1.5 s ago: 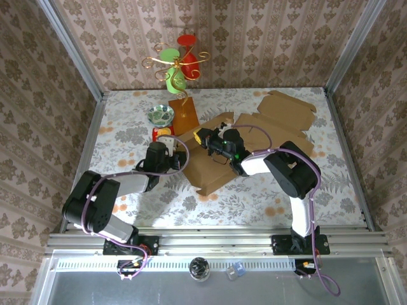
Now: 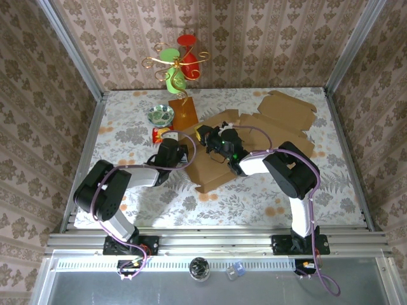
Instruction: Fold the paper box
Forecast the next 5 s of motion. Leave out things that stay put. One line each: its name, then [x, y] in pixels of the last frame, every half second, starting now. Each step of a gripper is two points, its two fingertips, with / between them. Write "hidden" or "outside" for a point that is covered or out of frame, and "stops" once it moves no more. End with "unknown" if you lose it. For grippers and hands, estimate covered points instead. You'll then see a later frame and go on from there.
brown cardboard box: [212, 151] [212, 152] [213, 155] [210, 145] [209, 135] [211, 131] [212, 130] [214, 130] [214, 130] [215, 132] [216, 137]
robot's left gripper: [181, 147]/[185, 146] [181, 147]/[181, 147] [180, 149]/[180, 149] [177, 139]/[178, 139] [179, 137]/[180, 137] [186, 138]/[187, 137] [188, 138]/[188, 138] [189, 137]/[190, 137] [188, 137]/[189, 136] [190, 140]/[190, 139] [190, 140]/[191, 139]
robot's right gripper: [195, 129]/[195, 130] [193, 130]/[193, 130] [194, 133]/[195, 139] [225, 115]/[230, 125] [247, 113]/[252, 117] [243, 117]/[247, 122] [236, 112]/[240, 118] [231, 115]/[235, 121] [247, 97]/[251, 102] [217, 78]/[220, 82] [213, 86]/[216, 89]

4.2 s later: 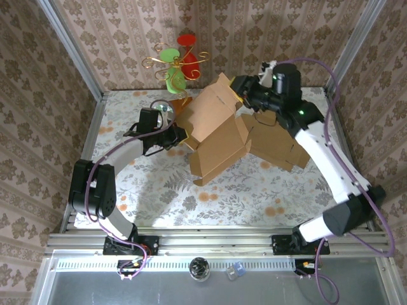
brown cardboard box: [214, 130] [215, 134] [217, 138] [216, 138] [216, 137] [214, 139] [213, 141] stops
robot's right gripper: [231, 84]/[234, 89] [213, 79]/[217, 83] [213, 92]/[217, 96] [244, 70]/[249, 75] [237, 94]/[240, 97] [234, 90]/[237, 93] [228, 96]/[231, 98] [224, 99]/[227, 101] [223, 96]/[227, 98] [224, 104]/[228, 105] [220, 108]/[227, 107]

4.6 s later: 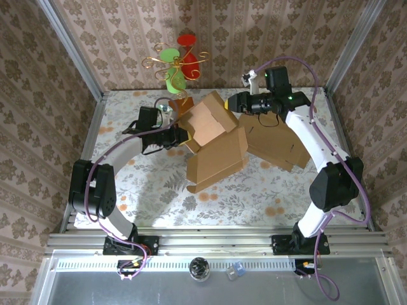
brown cardboard box: [213, 142] [213, 143] [213, 143] [213, 142] [214, 140] [217, 140] [218, 140] [220, 142] [220, 152] [216, 172] [214, 178]
robot's left gripper: [191, 138]/[191, 138] [190, 139]/[191, 138] [190, 139]/[190, 139] [190, 140]/[190, 140] [190, 141]/[190, 141] [192, 141]/[192, 141] [192, 140]/[193, 140] [195, 140]/[195, 139] [196, 140]/[196, 140] [189, 162]/[191, 161] [187, 170]/[191, 169]
robot's right gripper: [225, 106]/[230, 107] [219, 109]/[226, 108] [217, 111]/[225, 109] [218, 112]/[227, 108] [227, 108]/[227, 107] [231, 109]/[233, 108] [231, 110]/[236, 108] [238, 108]/[240, 107] [239, 108]/[240, 108] [238, 144]/[239, 144] [238, 155]/[239, 155]

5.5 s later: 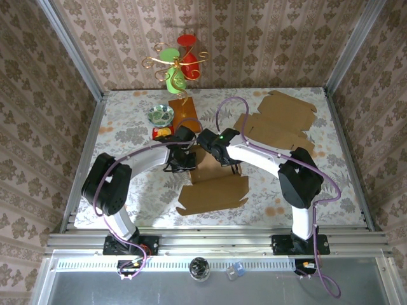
brown cardboard box: [214, 179] [214, 180] [215, 179] [221, 172] [225, 169] [224, 169] [226, 168] [227, 166] [229, 164] [230, 164] [234, 161]
robot's left gripper: [190, 169]/[191, 168] [189, 171]/[195, 170] [188, 167]/[197, 165] [176, 150]/[186, 146] [160, 169]/[169, 164] [182, 179]/[189, 175] [189, 170]/[197, 166] [194, 161]/[201, 157] [198, 157]/[205, 153] stops
robot's right gripper: [238, 156]/[239, 155] [240, 159]/[241, 159] [242, 162]/[243, 162] [250, 169]/[251, 169] [252, 183]/[253, 184] [241, 195]/[241, 195] [236, 182]/[241, 193] [212, 145]/[224, 153] [197, 149]/[207, 152] [205, 152]/[206, 152] [218, 141]/[218, 141]

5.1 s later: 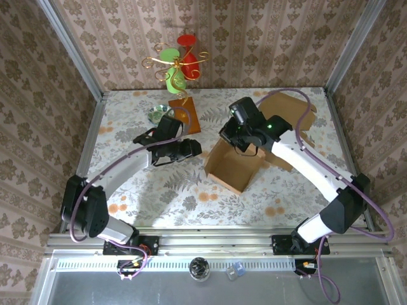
brown cardboard box: [235, 161] [237, 165] [236, 162] [236, 160] [236, 159] [236, 159] [236, 159] [236, 157] [235, 153] [219, 149] [207, 142]
robot's left gripper: [192, 155]/[200, 151] [176, 159]/[184, 156] [181, 162]/[189, 161] [187, 149]/[195, 152] [194, 142]/[202, 146] [198, 143]/[206, 148] [203, 142]/[209, 145] [207, 140]/[208, 140] [206, 138]/[206, 138] [193, 135]/[193, 135] [177, 130]/[177, 130]
robot's right gripper: [223, 137]/[224, 137] [240, 137]/[240, 137] [237, 129]/[237, 134] [254, 110]/[264, 118] [269, 139]/[283, 138] [263, 137]/[272, 136] [262, 137]/[268, 137] [264, 137]/[264, 137] [261, 136]/[261, 136] [246, 134]/[246, 134] [226, 123]/[227, 123]

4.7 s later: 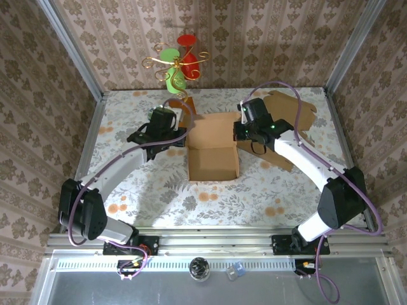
brown cardboard box: [213, 147] [203, 139] [203, 141] [207, 147] [209, 154] [210, 159] [209, 161] stops
robot's left gripper: [184, 134]/[184, 134] [178, 129]/[178, 129] [182, 129]/[182, 129] [183, 137]/[183, 137] [186, 146]/[186, 146] [187, 149]/[188, 149] stops
robot's right gripper: [236, 129]/[237, 129] [226, 123]/[226, 123] [227, 128]/[228, 128] [228, 133]/[228, 133] [228, 141]/[232, 140] [223, 149]/[241, 150] [233, 139]/[249, 150] [241, 142]/[250, 154] [234, 146]/[239, 156] [230, 148]/[235, 156] [231, 151]/[235, 157]

